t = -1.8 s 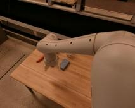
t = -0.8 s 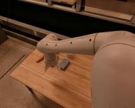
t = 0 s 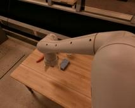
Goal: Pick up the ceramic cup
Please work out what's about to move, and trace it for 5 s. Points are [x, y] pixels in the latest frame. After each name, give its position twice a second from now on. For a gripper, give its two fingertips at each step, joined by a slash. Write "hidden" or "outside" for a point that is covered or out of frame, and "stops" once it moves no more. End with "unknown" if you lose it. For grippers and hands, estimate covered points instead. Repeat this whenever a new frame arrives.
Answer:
robot's right gripper: [47, 71]/[60, 70] [47, 71]/[60, 69] [50, 67]/[63, 65] [54, 62]/[66, 61] [59, 57]/[71, 57] [63, 52]/[75, 52] [63, 49]/[74, 47] [61, 47]/[73, 45] [60, 47]/[71, 45] stops

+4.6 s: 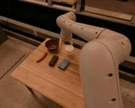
white cup: [69, 50] [69, 50] [69, 50] [69, 50] [69, 50] [69, 50] [69, 50] [69, 50] [69, 48] [68, 46] [68, 44]
robot's right gripper: [60, 48]/[71, 45] [60, 48]/[71, 45] [61, 44]/[72, 42] [59, 44]/[70, 42] [57, 47]/[68, 45] [59, 47]/[70, 46] [57, 49]/[68, 48] [59, 51]/[69, 50] [64, 51]/[66, 51] [64, 48]/[64, 48] [63, 44]/[64, 44]

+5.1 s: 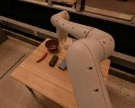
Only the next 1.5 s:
white cup: [67, 43] [66, 44] [65, 44] [65, 45]
robot's right gripper: [63, 43]/[63, 43] [61, 45]/[62, 44] [60, 46]/[61, 46] [61, 46]/[61, 45]

